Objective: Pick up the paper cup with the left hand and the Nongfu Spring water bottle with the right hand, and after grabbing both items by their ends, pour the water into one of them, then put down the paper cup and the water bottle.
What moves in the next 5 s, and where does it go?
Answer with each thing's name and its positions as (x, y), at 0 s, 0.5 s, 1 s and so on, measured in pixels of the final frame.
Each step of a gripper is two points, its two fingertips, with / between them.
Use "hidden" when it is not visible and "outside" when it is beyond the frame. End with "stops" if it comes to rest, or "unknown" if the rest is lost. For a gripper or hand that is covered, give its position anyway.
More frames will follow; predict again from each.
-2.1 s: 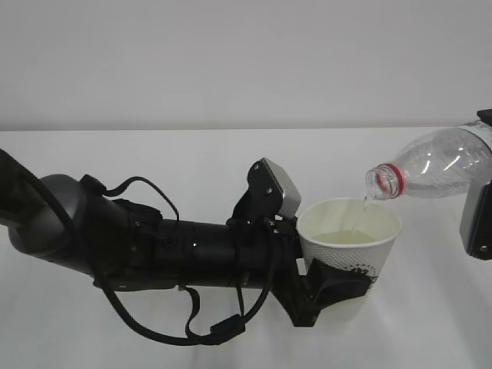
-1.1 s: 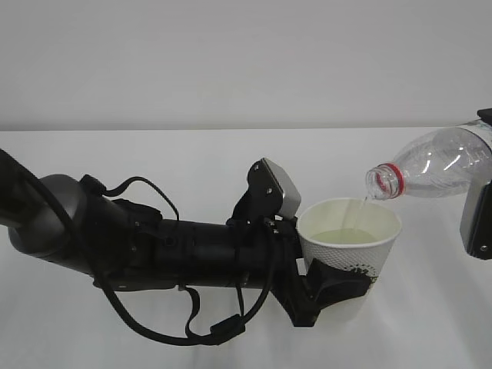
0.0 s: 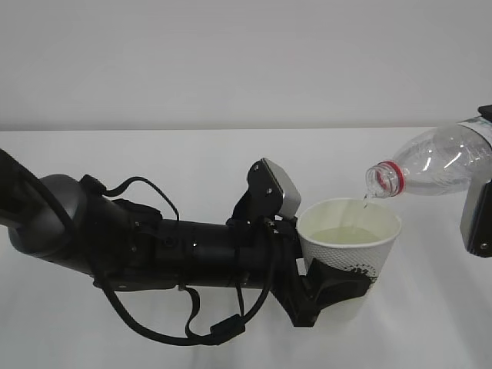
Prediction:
white paper cup: (347, 255) (347, 255) (347, 255) (347, 255) (347, 255) (347, 255) (346, 253) (346, 252) (345, 250) (345, 247) (345, 245)
clear plastic water bottle with red neck ring: (454, 158) (454, 158) (454, 158) (454, 157) (454, 157) (454, 157) (458, 144) (466, 129) (474, 128) (479, 139) (478, 168)
robot's left gripper: (341, 252)/(363, 282) (341, 252)/(363, 282) (341, 252)/(363, 282) (341, 252)/(363, 282) (341, 252)/(363, 282) (341, 252)/(363, 282) (340, 250)/(363, 280) (339, 249)/(363, 278) (338, 245)/(362, 273) stops
robot's right gripper: (479, 149)/(486, 114) (479, 148)/(487, 114) (479, 148)/(487, 113) (479, 148)/(487, 113) (479, 148)/(486, 113) (478, 148)/(486, 114) (474, 149)/(489, 114) (470, 148)/outside (468, 133)/outside (468, 126)/outside (476, 140)/outside

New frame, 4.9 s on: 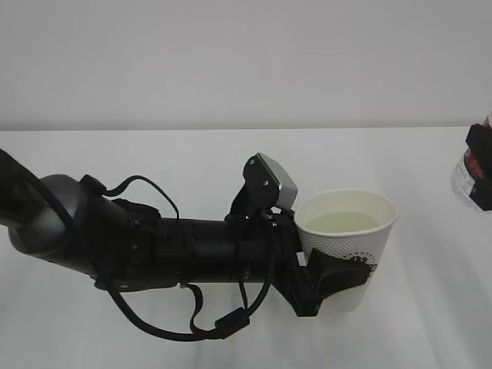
white paper cup: (344, 246) (347, 241) (345, 235) (342, 231) (342, 231) (342, 231) (342, 229) (341, 225) stops
clear plastic water bottle with red neck ring: (478, 163) (478, 195) (477, 208) (474, 198) (465, 174) (452, 156) (440, 153) (432, 159) (429, 162) (426, 163) (424, 164)
robot's left gripper: (339, 244)/(363, 271) (342, 240)/(366, 267) (342, 234)/(366, 259) (338, 228)/(363, 253) (338, 228)/(363, 252) (338, 228)/(363, 252) (338, 226)/(362, 251) (336, 223)/(361, 247) stops
robot's right gripper: (475, 136)/outside (477, 168)/outside (474, 184)/outside (443, 221)/(474, 219) (431, 180)/(461, 178) (413, 166)/(441, 164) (400, 171)/(427, 169) (396, 174)/(422, 173) (390, 173)/(428, 171) (387, 173)/(425, 169) (387, 185)/(426, 182)

